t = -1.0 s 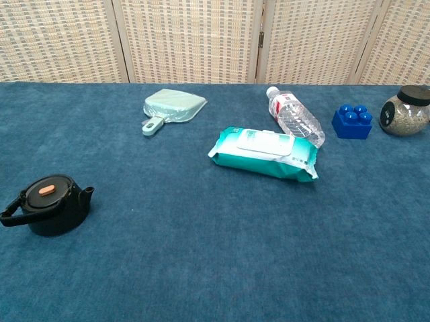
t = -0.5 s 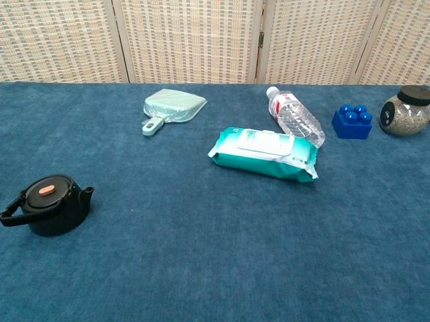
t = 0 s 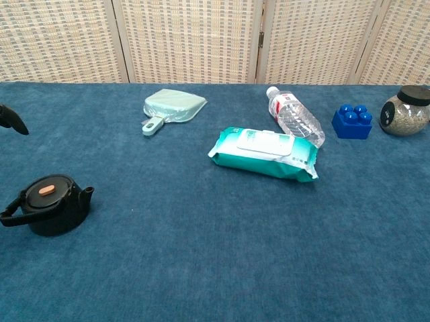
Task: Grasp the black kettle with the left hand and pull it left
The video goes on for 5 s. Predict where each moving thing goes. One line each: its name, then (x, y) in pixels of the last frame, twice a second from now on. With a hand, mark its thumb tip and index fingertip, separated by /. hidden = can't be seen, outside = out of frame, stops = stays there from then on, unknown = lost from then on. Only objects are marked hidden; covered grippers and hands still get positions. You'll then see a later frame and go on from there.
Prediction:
black kettle: (52, 205) (52, 205) (52, 204) (50, 195) (54, 183) (56, 176) stops
left robot hand: (0, 198)/(28, 134) (24, 209)/(72, 137) (39, 219)/(85, 148) (22, 211)/(71, 144) (15, 192)/(61, 129) (7, 186)/(48, 136) (4, 200)/(42, 158) (4, 209)/(40, 171) (2, 215)/(35, 179) (4, 221)/(33, 190) (9, 232)/(36, 201)

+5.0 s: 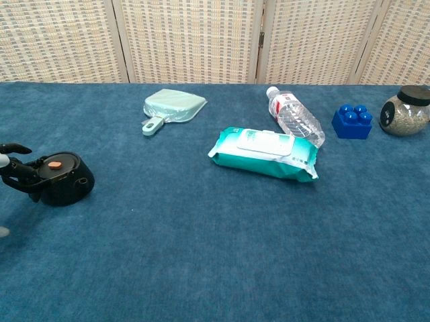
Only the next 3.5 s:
black kettle: (55, 179) (51, 186) (46, 195) (31, 199) (14, 188) (3, 164) stops
left robot hand: (9, 232)/(36, 201) (15, 237)/(19, 215) (37, 216)/(3, 201) (35, 179)/(0, 182) (23, 161)/(0, 168) outside outside outside

